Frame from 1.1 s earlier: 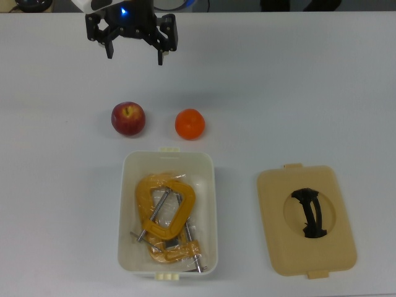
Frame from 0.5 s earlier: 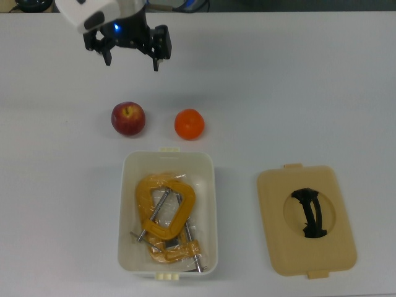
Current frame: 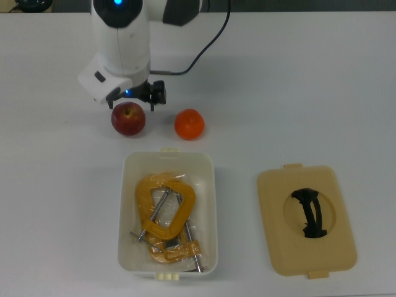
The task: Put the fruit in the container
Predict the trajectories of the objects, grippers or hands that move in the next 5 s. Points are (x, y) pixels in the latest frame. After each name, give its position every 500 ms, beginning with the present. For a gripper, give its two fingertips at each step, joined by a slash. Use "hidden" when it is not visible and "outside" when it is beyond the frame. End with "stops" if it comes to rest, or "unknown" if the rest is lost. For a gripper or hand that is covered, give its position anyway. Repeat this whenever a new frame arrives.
red apple: (128, 119) (129, 119) (123, 118) (118, 130) (145, 188) (150, 187) stops
orange fruit: (189, 124) (189, 124) (189, 124) (189, 124) (189, 124) (189, 124) (189, 124) (189, 125) (185, 124) (170, 119) (179, 178)
gripper: (113, 106)/(151, 108) (110, 120)/(145, 121) (106, 119)/(139, 120) (98, 125)/(141, 132) (144, 197)/(187, 199) (143, 159)/(185, 166) (165, 112)/(203, 108) (171, 123)/(204, 117) (173, 129)/(201, 126) (151, 121)/(188, 122) (161, 177)/(198, 182)

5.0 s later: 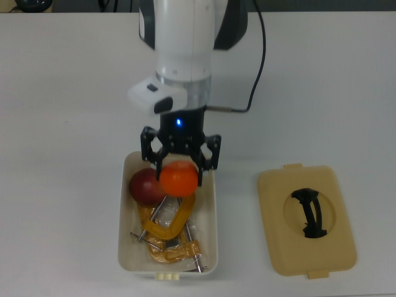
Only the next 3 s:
orange fruit: (179, 178) (187, 222) (195, 223) stops
gripper: (161, 177)/(198, 182) (157, 183)/(199, 192) (127, 95)/(171, 102) (101, 22)/(148, 27) stops

